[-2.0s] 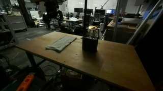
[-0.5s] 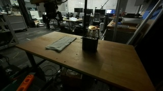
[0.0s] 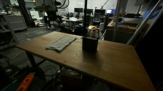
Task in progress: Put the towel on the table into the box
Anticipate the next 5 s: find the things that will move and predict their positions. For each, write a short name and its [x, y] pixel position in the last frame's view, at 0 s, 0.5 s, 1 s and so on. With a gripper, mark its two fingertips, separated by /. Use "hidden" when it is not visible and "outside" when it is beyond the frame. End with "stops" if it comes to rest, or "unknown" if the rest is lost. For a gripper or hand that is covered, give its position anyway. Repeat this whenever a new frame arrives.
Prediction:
gripper: [60, 28]/[51, 28] [63, 27]/[55, 28] [66, 28]/[58, 29] [69, 36]/[62, 36] [68, 40]/[62, 39] [66, 40]/[59, 40] [67, 40]/[61, 40] [67, 41]/[61, 42] [67, 42]/[60, 42] [65, 43]/[61, 43] [63, 44]/[62, 44]

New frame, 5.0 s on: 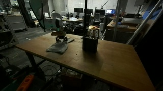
grey towel: [60, 45] [60, 45] [60, 45] [60, 45] [61, 44] [62, 43] [64, 41] [70, 37] [76, 33] [80, 32] [84, 35]
gripper: [63, 44]/[62, 44] [63, 44]/[62, 44] [63, 44]/[62, 44] [63, 43]/[62, 43] [64, 41]/[63, 40] [64, 39]/[63, 39] [66, 35]/[65, 35] [69, 28]/[68, 28] [76, 24]/[74, 24] [83, 22]/[82, 22] [89, 23]/[88, 23]

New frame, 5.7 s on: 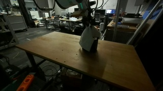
grey towel: [89, 37] [89, 41] [89, 42] [87, 41] [84, 40] [85, 41] [87, 42] [87, 43] [89, 44] stops
black perforated box: [90, 44] [90, 44] [90, 44] [88, 43] [87, 42] [87, 42] [89, 44] [89, 45] [91, 46] stops
gripper: [91, 29]/[90, 29] [93, 36]/[92, 36] [93, 39]/[92, 39] [87, 39]/[86, 39] [84, 40]/[83, 40] [87, 40]/[86, 40] [89, 41]/[88, 41] [89, 41]/[88, 41] [91, 42]/[90, 42] [93, 43]/[89, 42] [95, 43]/[87, 41]

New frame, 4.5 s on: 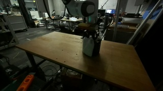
grey towel: [90, 45] [89, 44] [89, 44] [89, 44] [89, 44] [89, 44] [89, 44] [88, 44] [85, 43] stops
black perforated box: [92, 47] [91, 47] [91, 47] [91, 47] [91, 47] [91, 47] [91, 47] [90, 47] [88, 45] [88, 44] [88, 46]
gripper: [93, 43]/[89, 42] [95, 43]/[87, 41] [95, 40]/[87, 38] [91, 34]/[88, 33] [89, 36]/[89, 36] [89, 40]/[89, 40] [89, 42]/[89, 42] [87, 43]/[87, 43] [83, 43]/[83, 43] [83, 43]/[82, 43] [84, 43]/[84, 43]

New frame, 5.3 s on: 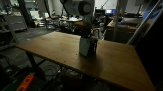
gripper: [86, 43]/[85, 43] [87, 39]/[86, 39] [86, 36]/[86, 36] [88, 38]/[88, 38] [91, 41]/[90, 41] [90, 44]/[90, 44] [89, 47]/[89, 47] [89, 47]/[88, 47] [89, 47]/[88, 47] [89, 42]/[89, 42] [90, 37]/[89, 37]

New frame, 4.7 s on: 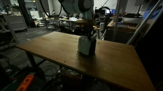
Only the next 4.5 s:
gripper: [90, 41]/[89, 41] [90, 35]/[89, 35] [86, 30]/[85, 30] [85, 30]/[84, 30] [86, 32]/[86, 33] [90, 31]/[86, 33] [92, 31]/[85, 35] [94, 33]/[88, 36] [94, 36]/[93, 36] [94, 36]/[93, 36]

